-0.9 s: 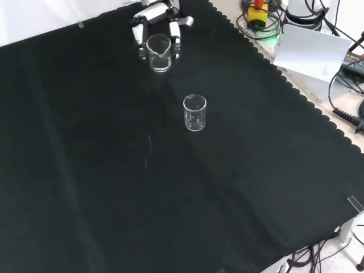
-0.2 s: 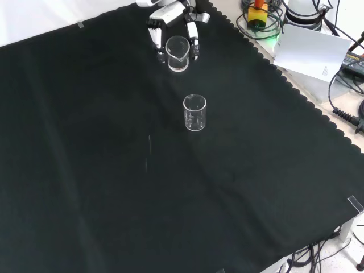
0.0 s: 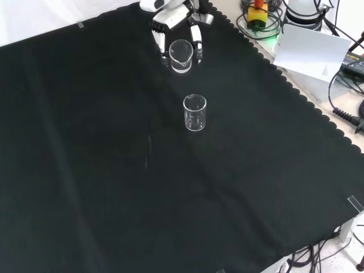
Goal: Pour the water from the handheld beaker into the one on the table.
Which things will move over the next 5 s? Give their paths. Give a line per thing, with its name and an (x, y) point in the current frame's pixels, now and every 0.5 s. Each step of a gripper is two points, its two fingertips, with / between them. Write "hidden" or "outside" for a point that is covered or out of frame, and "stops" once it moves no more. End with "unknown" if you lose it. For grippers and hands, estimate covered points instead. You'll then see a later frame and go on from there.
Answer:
clear glass beaker: (181, 56) (187, 63) (189, 70) (191, 74) (192, 78) stops
white robot gripper: (166, 64)/(198, 60) (172, 72)/(204, 69) (173, 78)/(205, 75) (175, 82)/(207, 78) (177, 86)/(209, 80) (178, 89)/(210, 82) stops

